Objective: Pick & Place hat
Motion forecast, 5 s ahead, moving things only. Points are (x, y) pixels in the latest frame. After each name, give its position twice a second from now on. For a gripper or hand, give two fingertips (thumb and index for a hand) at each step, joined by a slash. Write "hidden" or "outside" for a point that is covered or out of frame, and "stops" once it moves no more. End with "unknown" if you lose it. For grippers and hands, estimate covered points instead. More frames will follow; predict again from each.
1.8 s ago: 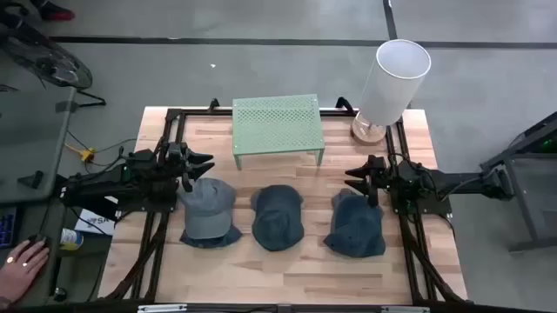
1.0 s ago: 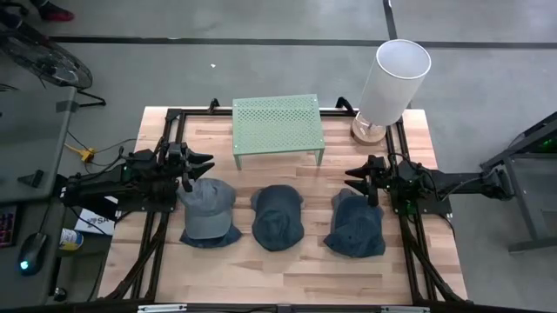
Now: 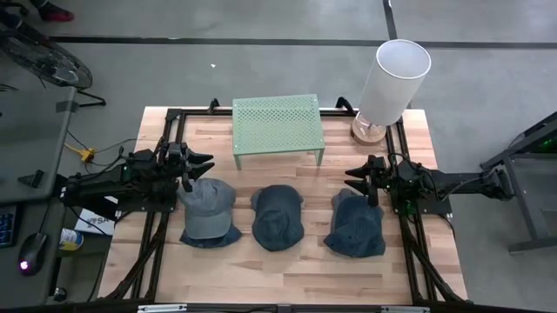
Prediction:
robot's right gripper: (344, 181)/(345, 172) (344, 181)/(345, 172) (344, 181)/(345, 172) (347, 180)/(347, 171) (360, 164)/(366, 157) (364, 188)/(367, 181) (364, 196)/(364, 187) (363, 202)/(364, 194) (361, 202)/(362, 194) (361, 204)/(361, 197) (361, 203)/(361, 203)

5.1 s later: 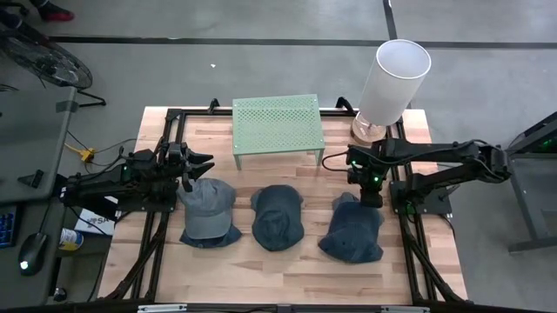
navy blue baseball cap: (352, 233) (339, 221) (326, 210) (325, 206) (318, 178) (308, 144) (303, 115) (300, 95) (297, 98) stops
robot's left gripper: (214, 158)/(215, 164) (214, 158)/(215, 164) (214, 158)/(215, 164) (214, 158)/(215, 164) (213, 157)/(214, 163) (221, 144)/(222, 152) (248, 126)/(251, 139) (253, 110)/(263, 121) (256, 106)/(266, 116) stops
robot's right gripper: (361, 204)/(361, 204) (354, 198)/(354, 198) (357, 186)/(357, 186) (356, 182)/(356, 182) (351, 166)/(351, 166) (344, 142)/(344, 142) (339, 121)/(339, 121) (341, 109)/(341, 109) (336, 111)/(336, 111) stops

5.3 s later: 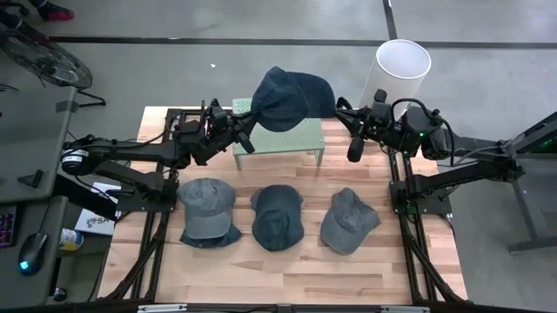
navy blue baseball cap: (292, 99) (292, 117) (273, 128) (260, 138) (264, 132) (258, 122) (259, 120) (260, 118) stops
human hand on the left: outside outside outside outside outside outside outside (210, 303)/(210, 292) (207, 304)/(204, 291) (203, 304)/(197, 290) outside
robot's left gripper: (260, 111)/(261, 112) (263, 111)/(264, 112) (257, 115)/(257, 116) (257, 120)/(257, 121) (259, 117)/(259, 118) (252, 103)/(252, 104) (256, 97)/(256, 98) (258, 90)/(259, 91) (256, 84)/(258, 91) (249, 76)/(255, 85) (270, 107)/(275, 118)
robot's right gripper: (332, 110)/(332, 110) (331, 114)/(333, 108) (334, 122)/(339, 112) (334, 124)/(338, 114) (334, 125)/(337, 116) (333, 127)/(337, 118) stops

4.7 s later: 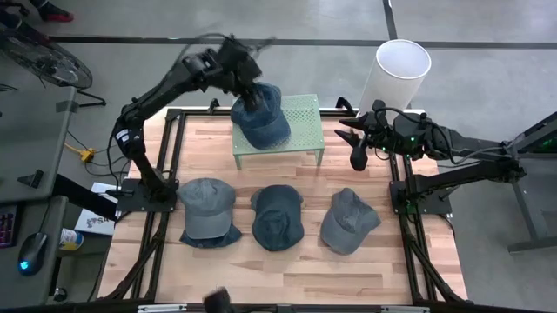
robot's left gripper: (260, 90)/(265, 100) (274, 116)/(279, 127) (277, 137)/(282, 148) (271, 145)/(277, 156) (273, 147)/(279, 157) (276, 143)/(280, 154) (272, 136)/(277, 146) (271, 132)/(276, 141) (271, 136)/(272, 138) (264, 144)/(265, 146) (262, 145)/(262, 148)
robot's right gripper: (333, 130)/(337, 121) (334, 129)/(338, 121) (338, 124)/(343, 116) (348, 129)/(352, 120) (348, 135)/(352, 126) stops

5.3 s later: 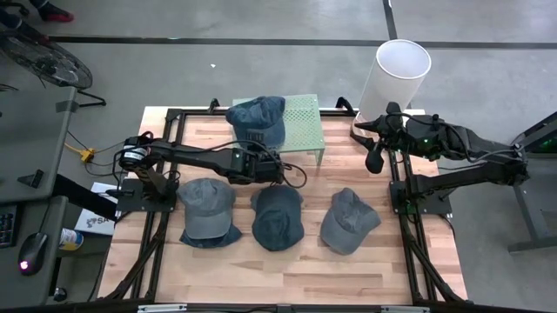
robot's left gripper: (264, 147)/(264, 150) (262, 146)/(261, 148) (260, 143)/(260, 146) (259, 143)/(258, 146) (256, 144)/(256, 146) (258, 142)/(258, 145) (261, 144)/(260, 147) (262, 142)/(260, 151) (265, 139)/(263, 148) (269, 132)/(269, 142) (238, 121)/(243, 133)
robot's right gripper: (349, 135)/(353, 126) (349, 135)/(352, 126) (349, 135)/(352, 126) (349, 136)/(352, 127) (348, 138)/(351, 129) (348, 138)/(351, 129) (348, 138)/(351, 129) (348, 139)/(351, 130) (348, 142)/(351, 133) (364, 165)/(368, 159) (367, 193)/(372, 188)

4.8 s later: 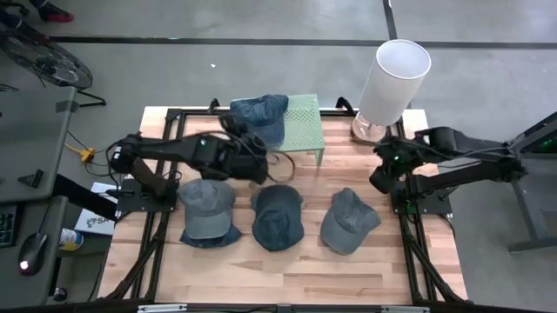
gray baseball cap: (349, 222) (349, 222) (349, 222) (349, 222) (349, 221) (349, 215) (345, 189) (340, 163) (317, 155) (307, 144) (297, 122)
robot's left gripper: (249, 123)/(253, 135) (236, 124)/(241, 135) (236, 132)/(242, 143) (236, 131)/(242, 142) (235, 129)/(242, 140) stops
robot's right gripper: (371, 179)/(375, 174) (361, 204)/(366, 200) (363, 203)/(368, 199) (359, 201)/(364, 197) (357, 204)/(361, 201) (359, 203)/(361, 202) (354, 183)/(355, 181) (346, 163)/(347, 160) (326, 140)/(326, 136) (317, 120)/(317, 116) (311, 106)/(310, 102)

